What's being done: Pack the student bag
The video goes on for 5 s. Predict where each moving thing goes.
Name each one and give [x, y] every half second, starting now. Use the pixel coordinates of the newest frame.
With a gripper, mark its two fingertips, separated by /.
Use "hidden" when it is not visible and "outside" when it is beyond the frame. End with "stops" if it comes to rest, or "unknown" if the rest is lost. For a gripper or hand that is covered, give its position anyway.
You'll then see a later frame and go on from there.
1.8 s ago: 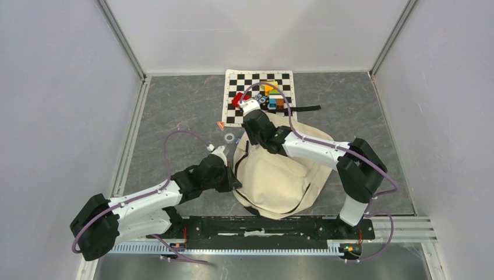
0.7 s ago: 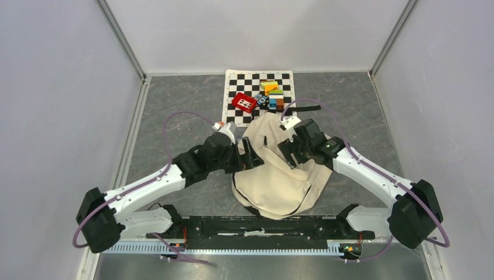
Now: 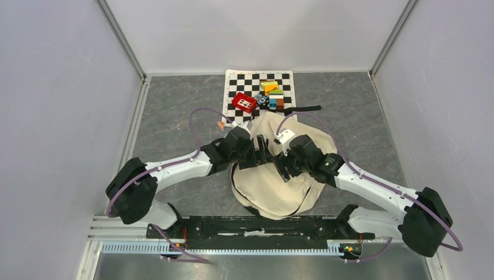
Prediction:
beige backpack: [283, 165] [283, 165] [284, 165] [285, 164] [288, 163] [300, 160] [311, 159] stops
robot's left gripper: [258, 164]/[274, 161] [261, 166]/[270, 163] [267, 165]/[269, 165] [267, 165]/[268, 164] [265, 164]/[266, 164] [288, 149]/[288, 149] [287, 145]/[303, 149] [225, 125]/[245, 124] [219, 120]/[232, 118] [218, 124]/[228, 124] [220, 125]/[225, 124]
robot's right gripper: [278, 172]/[292, 161] [279, 170]/[293, 158] [281, 160]/[293, 151] [292, 143]/[292, 143] [301, 138]/[301, 138] [326, 134]/[326, 134] [345, 139]/[345, 139] [341, 138]/[341, 138] [338, 139]/[338, 139] [337, 140]/[337, 140] [335, 141]/[335, 141]

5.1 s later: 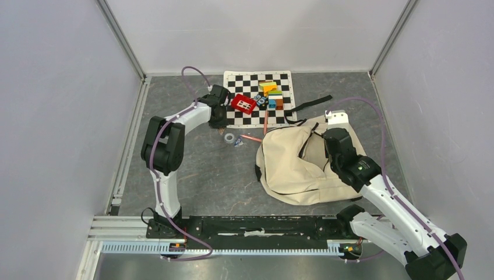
small orange item: [221, 129] [220, 131] [221, 133] hidden hidden hidden [320, 155] stops
robot's left gripper: [220, 128]/[223, 127] [219, 131]/[219, 131] [227, 131]/[227, 131] [287, 147]/[287, 147] [316, 153]/[316, 153] [311, 158]/[324, 158] [282, 140]/[303, 144] [215, 135]/[236, 137] [217, 138]/[230, 139] [219, 137]/[229, 138] [222, 135]/[229, 135]

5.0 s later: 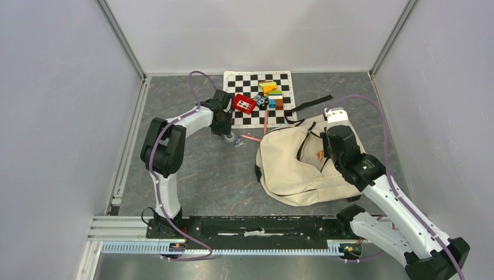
clear tape roll: [229, 138] [228, 136] [238, 137] [283, 148] hidden hidden [320, 147] stops
robot's left gripper: [222, 135]/[229, 135] [224, 135]/[226, 135] [229, 137]/[231, 137] [283, 152]/[285, 152] [307, 148]/[308, 148] [317, 145]/[321, 145] [306, 144]/[318, 146] [257, 130]/[279, 133] [228, 134]/[244, 137] [234, 142]/[245, 146] [236, 142]/[243, 145]

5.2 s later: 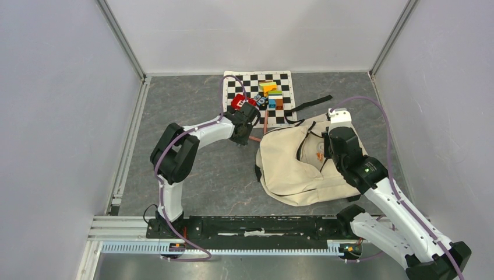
beige backpack: [311, 162] [311, 162] [311, 162] [311, 162] [312, 161] [318, 160] [333, 158] stops
small orange item: [320, 155] [320, 155] [320, 155] [321, 156] [321, 156] hidden hidden hidden [343, 152] [343, 152] hidden
small blue packet: [240, 143] hidden hidden [299, 159] hidden hidden hidden [342, 154] [340, 154] stops
orange pen: [255, 139] [255, 139] hidden hidden [255, 139] [255, 139] [255, 139] [255, 139] [255, 140] [254, 145] [250, 156]
robot's left gripper: [238, 141]/[242, 143] [239, 141]/[241, 142] [258, 149]/[258, 149] [313, 157]/[313, 157] [314, 160]/[321, 162] [288, 150]/[309, 156] [241, 138]/[261, 142] [251, 133]/[263, 149] [255, 134]/[263, 148] [254, 144]/[256, 147] [247, 158]/[247, 158]
robot's right gripper: [329, 140]/[329, 140] [329, 140]/[329, 140] [328, 140]/[328, 140] [328, 140]/[328, 140] [329, 140]/[329, 140] [341, 137]/[341, 137] [365, 131]/[365, 131] [358, 130]/[358, 130] [354, 130]/[354, 130] [351, 131]/[351, 131] [348, 134]/[348, 134]

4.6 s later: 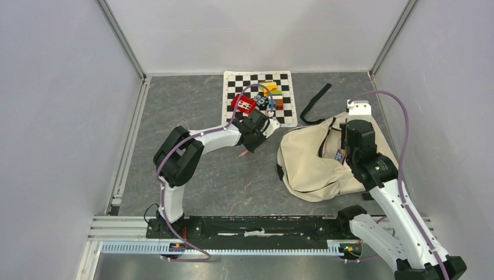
small blue packet: [340, 155] [338, 157] [337, 158] hidden hidden [332, 159] stops
orange pen: [252, 148] [250, 159] [288, 166] [316, 163] [339, 158] stops
robot's left gripper: [253, 147]/[254, 148] [247, 160]/[247, 160] [287, 166]/[287, 166] [332, 161]/[332, 161] [344, 159]/[344, 159] [347, 145]/[348, 144] [330, 147]/[343, 148] [294, 131]/[315, 136] [260, 124]/[275, 124] [261, 128]/[271, 128] [264, 129]/[267, 129]
robot's right gripper: [351, 132]/[351, 132] [347, 135]/[347, 135] [344, 136]/[344, 136] [342, 137]/[342, 137] stops

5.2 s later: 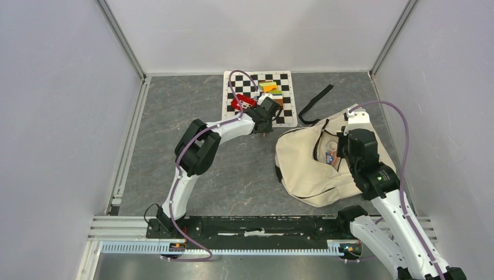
beige backpack: [334, 159] [334, 159] [334, 159] [334, 159] [334, 159] [334, 159] [334, 159] [335, 159] [315, 162] [287, 167] [268, 171]
small orange item: [334, 155] [334, 155] [334, 155] [334, 155] [334, 155] [334, 155] [334, 155] [334, 155] [313, 159] [284, 163] [265, 166]
clear tape roll: [333, 145] [333, 145] [333, 145] [333, 145] hidden [327, 147] [327, 147] [327, 147] [307, 150] [280, 155] [261, 159]
small blue packet: [330, 158] [330, 158] [330, 158] hidden [329, 159] [329, 159] [329, 159] [329, 159] [308, 163] [280, 167] [260, 170]
orange pen: [337, 157] [337, 157] [337, 157] [337, 157] [337, 157] [336, 157] [336, 157] [336, 157] [315, 161] [287, 168] [268, 172]
orange pen: [266, 122] [261, 132] [288, 143] [334, 154] [334, 152] [334, 153] [333, 153] [333, 153] [313, 158] [285, 164] [266, 168]
robot's left gripper: [265, 129]/[266, 129] [260, 139]/[260, 139] [292, 167]/[292, 167] [332, 161]/[332, 161] [338, 148]/[338, 148] [313, 150]/[330, 156] [277, 167]/[289, 168] [283, 171]/[288, 170] [268, 155]/[268, 155] [226, 160]/[226, 160] [225, 161]/[225, 161]
robot's right gripper: [341, 138]/[341, 138] [341, 139]/[341, 139] [340, 139]/[340, 139] [340, 139]/[340, 139] [340, 141]/[340, 141] [341, 141]/[341, 141] [340, 141]/[340, 141] [340, 141]/[340, 141] [325, 149]/[325, 149] [285, 164]/[285, 164] [264, 168]/[264, 168]

